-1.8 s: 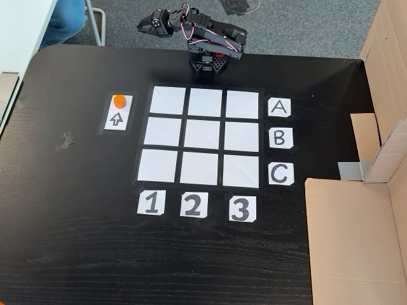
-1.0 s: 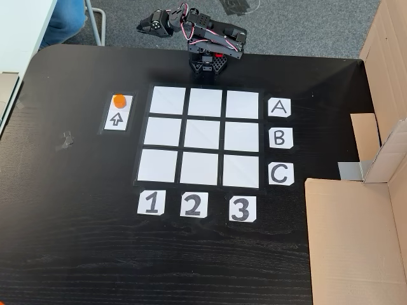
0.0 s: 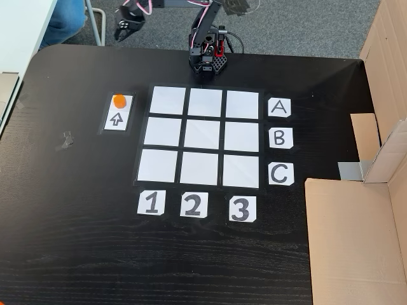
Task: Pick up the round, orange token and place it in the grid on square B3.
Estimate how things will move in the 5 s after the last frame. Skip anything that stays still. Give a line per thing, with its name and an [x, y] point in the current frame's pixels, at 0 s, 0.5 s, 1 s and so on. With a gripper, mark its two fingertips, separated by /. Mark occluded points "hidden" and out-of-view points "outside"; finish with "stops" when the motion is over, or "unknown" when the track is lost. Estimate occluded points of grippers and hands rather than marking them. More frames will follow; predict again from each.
round orange token: [120, 101] [120, 101] [120, 101] [120, 101] [120, 101] [120, 101] [120, 101] [120, 101] [120, 101] [116, 96] [158, 100]
gripper: [118, 40]/[117, 40] [108, 54]/[108, 54] [113, 66]/[99, 73] [117, 73]/[89, 92] [123, 82]/[97, 104] [124, 88]/[99, 111] [123, 94]/[99, 118] [125, 96]/[102, 121] [125, 100]/[120, 105] [121, 96]/[117, 100] [136, 89]/[133, 93]

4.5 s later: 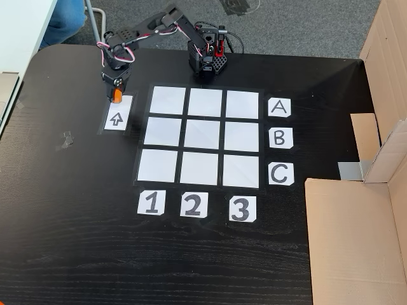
round orange token: [116, 96] [158, 100] [200, 104] [233, 111] [238, 125] [240, 131] stops
gripper: [121, 96]/[117, 100] [136, 89]/[133, 93] [211, 94]/[212, 97] [235, 109]/[237, 114] [240, 122]/[242, 128] [241, 127]/[243, 133] [238, 121]/[244, 149] [226, 102]/[229, 134] [157, 75]/[138, 71] [139, 38]/[139, 38] [140, 34]/[140, 34]

